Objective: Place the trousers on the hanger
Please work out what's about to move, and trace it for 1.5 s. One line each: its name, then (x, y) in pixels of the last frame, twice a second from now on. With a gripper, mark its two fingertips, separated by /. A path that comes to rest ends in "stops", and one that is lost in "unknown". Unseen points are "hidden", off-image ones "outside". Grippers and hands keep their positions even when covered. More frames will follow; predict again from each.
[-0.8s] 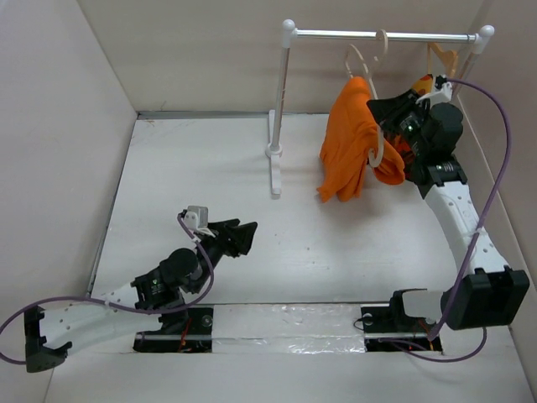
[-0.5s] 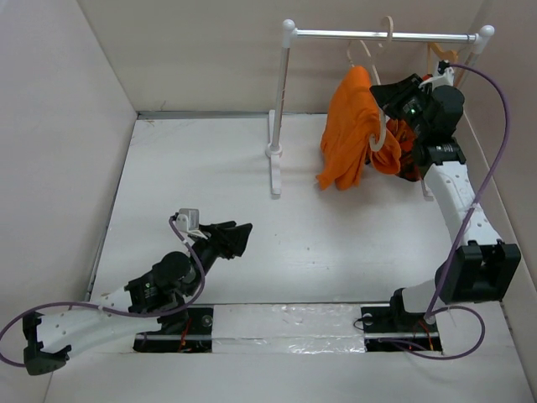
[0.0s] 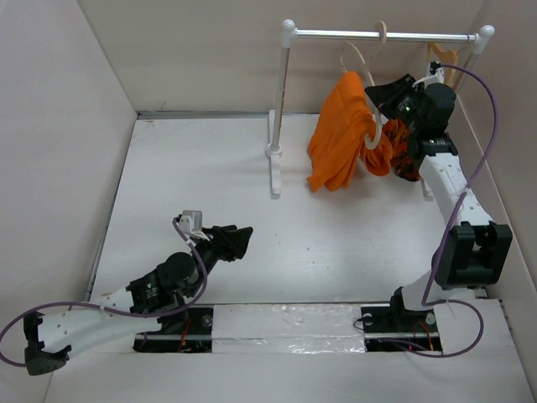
robot's left gripper: (236, 225)/(252, 227) (236, 225)/(252, 227) (228, 219)/(245, 219) (206, 227)/(219, 224)
robot's right gripper: (367, 88)/(368, 89) (373, 83)/(387, 91) (400, 130)/(426, 127) (371, 218)/(396, 212)

